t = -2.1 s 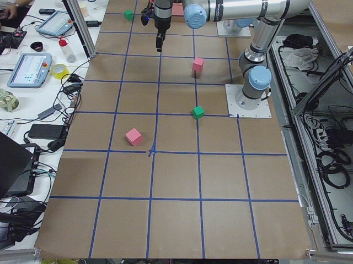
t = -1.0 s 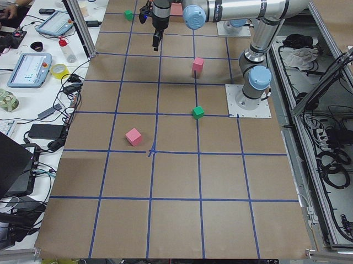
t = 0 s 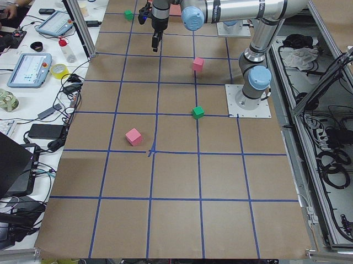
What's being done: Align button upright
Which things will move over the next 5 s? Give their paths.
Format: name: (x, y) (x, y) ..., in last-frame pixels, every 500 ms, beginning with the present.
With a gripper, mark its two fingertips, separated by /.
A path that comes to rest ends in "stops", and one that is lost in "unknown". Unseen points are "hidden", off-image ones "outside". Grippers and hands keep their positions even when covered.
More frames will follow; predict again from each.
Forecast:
robot's left gripper: (156, 52)/(160, 41) (156, 53)/(160, 42) (156, 53)/(160, 42) (155, 53)/(159, 42) (156, 54)/(161, 43) (156, 54)/(161, 43) (155, 55)/(161, 44) (156, 55)/(162, 44) (157, 56)/(163, 45) stops
robot's right gripper: outside outside (165, 2)/outside (165, 4)/outside (165, 5)/outside (166, 6)/outside (165, 7)/(165, 1) (166, 9)/(166, 3) (166, 7)/(165, 5) outside outside

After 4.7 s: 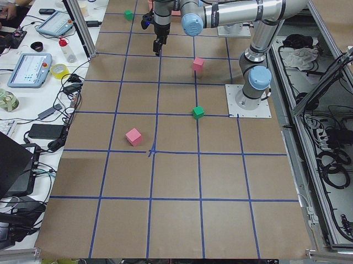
yellow-capped black push button: (157, 52) (157, 51) (158, 51) (160, 53) (163, 55) stops
robot's left gripper: (158, 56)/(164, 45) (159, 57)/(165, 46) (159, 54)/(165, 43) (158, 55)/(164, 44) (160, 63)/(165, 53) (164, 65)/(164, 55) (164, 64)/(164, 53) (165, 65)/(165, 54) (168, 66)/(166, 55) (166, 60)/(163, 49) (168, 59)/(165, 48)
robot's right gripper: outside (153, 2)/outside (154, 29)/(154, 26) (157, 50)/(157, 47) (160, 57)/(160, 55) (162, 59)/(162, 56) (163, 60)/(162, 53) (159, 50)/(158, 42) (158, 21)/(158, 13) outside outside

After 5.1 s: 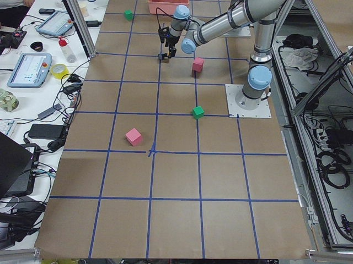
robot's left gripper: (169, 58)/(166, 48) (170, 59)/(168, 48) (171, 60)/(169, 51) (170, 60)/(168, 52) (165, 55)/(164, 51) (169, 52)/(166, 48) (168, 44)/(163, 41) (171, 41)/(166, 39) (173, 45)/(168, 44) (174, 47)/(169, 45) (176, 48)/(165, 45)

